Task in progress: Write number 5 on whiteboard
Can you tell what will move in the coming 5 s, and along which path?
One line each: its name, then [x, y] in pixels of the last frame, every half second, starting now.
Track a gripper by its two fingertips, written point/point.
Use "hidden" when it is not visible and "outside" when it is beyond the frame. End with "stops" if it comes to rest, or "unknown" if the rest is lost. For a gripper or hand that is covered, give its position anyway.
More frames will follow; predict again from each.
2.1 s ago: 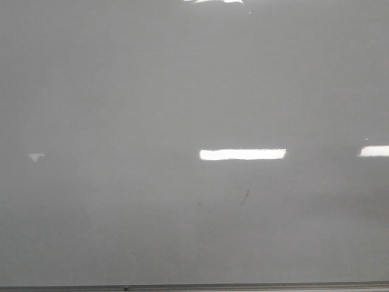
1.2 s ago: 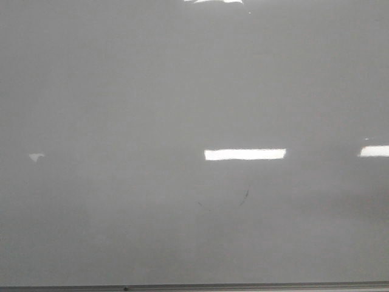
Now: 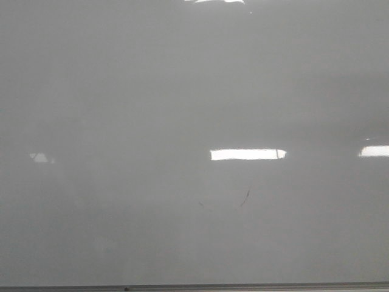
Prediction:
white marker with taped black padding: hidden hidden hidden hidden hidden hidden [128, 92] [155, 110] [156, 111] [156, 113] [299, 68]
robot's left gripper: outside outside outside outside outside outside [95, 106]/[95, 114] [120, 123]/[118, 134] [120, 123]/[118, 134] [119, 124]/[116, 136] [130, 85]/[123, 135]
robot's right gripper: outside outside outside outside outside outside outside [276, 87]/[289, 60] [186, 103]/[206, 80] [195, 105]/[204, 94] [367, 93]/[373, 84]

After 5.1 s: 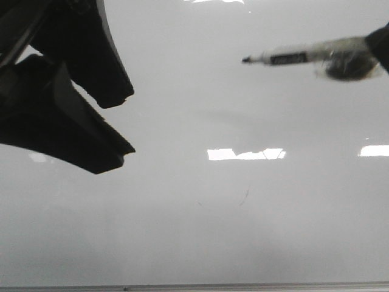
white marker with taped black padding: [338, 55] [310, 34] [282, 14] [245, 43] [227, 96] [252, 132] [219, 147] [220, 108] [233, 65] [262, 59] [248, 73]
robot's left gripper: [129, 86]/[123, 129] [126, 105]/[126, 105] [126, 104]/[126, 104] [126, 104]/[126, 104] [126, 104]/[126, 104] [126, 104]/[126, 104] [127, 103]/[127, 103] [127, 103]/[127, 103] [127, 102]/[127, 102] [128, 102]/[128, 102] [133, 78]/[133, 79]
robot's right gripper: outside outside [308, 8]/[322, 7] [268, 29]/[281, 28] [251, 100]/[264, 97] [294, 137]/[308, 135] [229, 165]/[243, 162] [254, 49]/[268, 50] [251, 71]/[265, 71] [280, 81]/[294, 81] [315, 56]/[326, 52]

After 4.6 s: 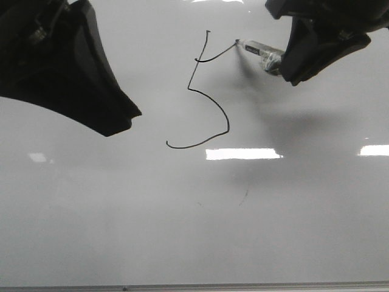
white marker with taped black padding: [269, 57] [242, 77] [216, 80] [203, 47] [210, 20] [214, 27] [198, 21] hidden hidden hidden hidden
robot's left gripper: [128, 102]/[128, 102] [134, 45]/[134, 53] outside/[152, 33] outside/[174, 25] outside/[175, 23] [171, 10]/[169, 22] [173, 9]/[172, 19] outside outside outside outside
robot's right gripper: [287, 71]/[301, 72] [322, 68]/[331, 62] [260, 109]/[262, 96] [269, 54]/[272, 43] [290, 55]/[290, 44] [291, 57]/[291, 45] [292, 61]/[293, 37] outside outside outside outside

